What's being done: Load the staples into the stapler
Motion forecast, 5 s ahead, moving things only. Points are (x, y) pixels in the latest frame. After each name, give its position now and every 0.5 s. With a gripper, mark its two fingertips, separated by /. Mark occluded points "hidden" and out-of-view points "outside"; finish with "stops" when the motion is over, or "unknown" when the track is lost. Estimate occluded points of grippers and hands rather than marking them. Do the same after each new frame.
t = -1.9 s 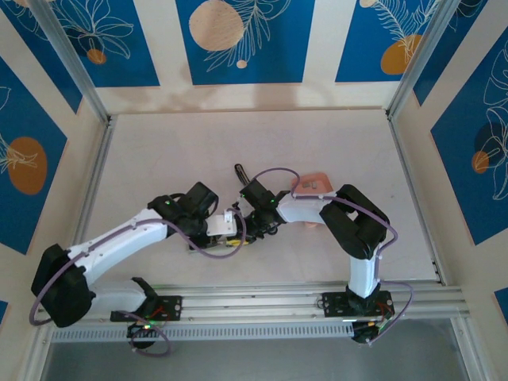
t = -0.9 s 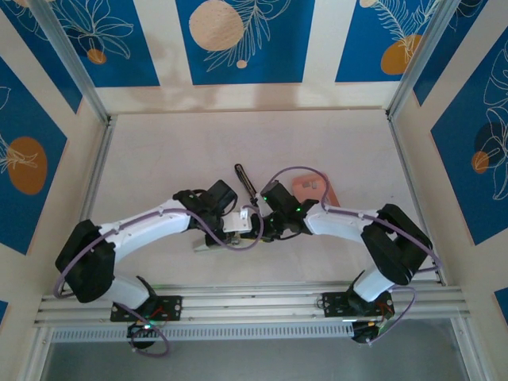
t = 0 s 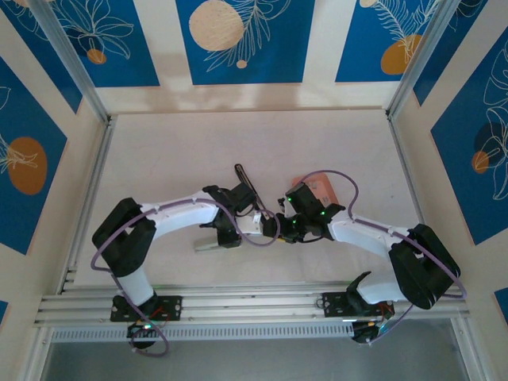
light gray stapler with black end: (218, 245) (219, 245) (220, 240) (208, 218) (197, 207) (197, 205) stops
robot's left gripper: (233, 237)/(234, 244) (233, 238)/(234, 244) (233, 232)/(235, 238) (208, 195)/(213, 198) (196, 194)/(202, 193) (192, 193)/(203, 191) (185, 185)/(207, 178) (182, 184)/(206, 178) (181, 190)/(206, 185) stops
robot's right gripper: (264, 233)/(273, 236) (266, 234)/(275, 237) (266, 232)/(275, 235) (266, 231)/(275, 233) (267, 231)/(276, 233) (269, 231)/(278, 233) (268, 221)/(277, 222) (254, 195)/(265, 194) (248, 188)/(263, 182) (235, 185)/(248, 177) (237, 184)/(245, 178)

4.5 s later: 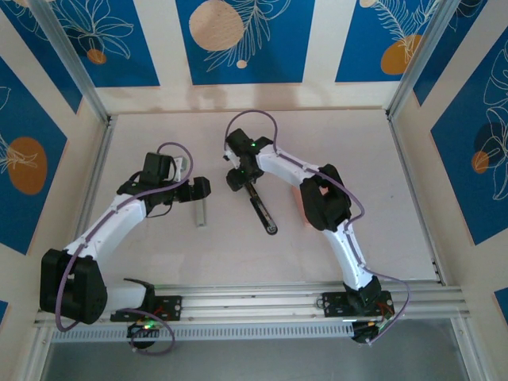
black stapler: (256, 200) (258, 202) (260, 203) (259, 223) (257, 227) (255, 230) (244, 234) (233, 238) (221, 241) stops
robot's left gripper: (183, 193)/(207, 188) (184, 193)/(207, 189) (187, 185)/(208, 186) (200, 187)/(212, 198) (220, 201)/(225, 219) (228, 210)/(231, 224) (230, 214)/(230, 217) (216, 213)/(217, 218) (217, 227)/(217, 232) (217, 228)/(217, 233) (221, 230)/(221, 236)
robot's right gripper: (236, 186)/(248, 177) (237, 185)/(245, 178) (237, 184)/(241, 181) (232, 210)/(234, 204) (231, 221)/(232, 215) (230, 224)/(230, 218) (232, 227)/(233, 214) (242, 214)/(249, 209) (247, 232)/(255, 235) (246, 242)/(253, 244) (244, 243)/(247, 245)

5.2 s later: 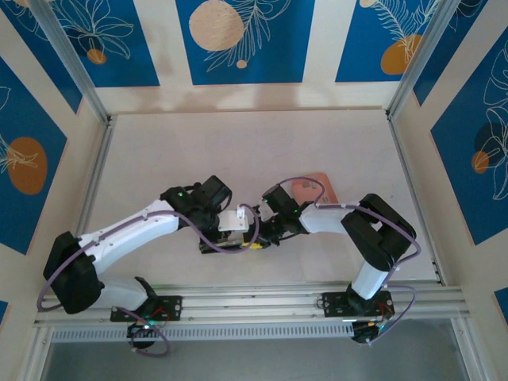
black stapler: (223, 243) (225, 243) (227, 244) (228, 243) (231, 244) (231, 215) (223, 205) stops
pink tray with staples: (317, 199) (317, 199) (317, 199) (317, 199) (317, 199) (317, 199) (317, 199) (317, 199) (317, 199) (317, 199) (286, 204)
robot's left gripper: (225, 232)/(226, 237) (235, 232)/(236, 237) (241, 234)/(242, 238) (244, 237)/(245, 242) (245, 235)/(246, 240) (235, 198)/(239, 199) (224, 187)/(228, 188) (220, 183)/(232, 186) (209, 180)/(225, 183) (195, 186)/(211, 186) (181, 185)/(200, 183)
robot's right gripper: (243, 243)/(246, 244) (247, 241)/(250, 243) (266, 230)/(270, 232) (279, 233)/(284, 236) (282, 232)/(286, 235) (284, 232)/(289, 235) (289, 234)/(293, 236) (291, 230)/(299, 234) (306, 194)/(322, 200) (326, 183)/(342, 191) (291, 192)/(306, 197)

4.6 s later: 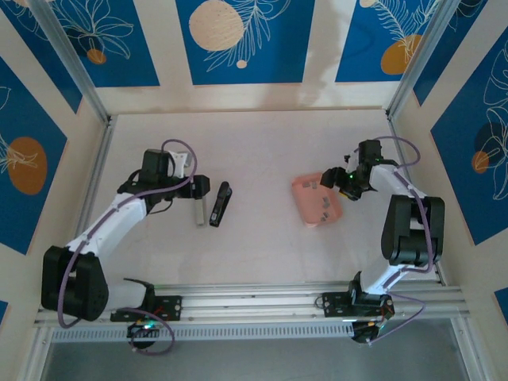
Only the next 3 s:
pink tray with staples: (317, 199) (278, 205) (271, 206) stops
robot's left gripper: (191, 184)/(208, 184) (179, 184)/(199, 182) (159, 174)/(185, 172) (142, 195)/(171, 194) (151, 182)/(178, 183) stops
robot's right gripper: (323, 184)/(338, 192) (281, 194)/(297, 199) (284, 167)/(309, 171) (325, 173)/(352, 178) (323, 172)/(350, 174) stops

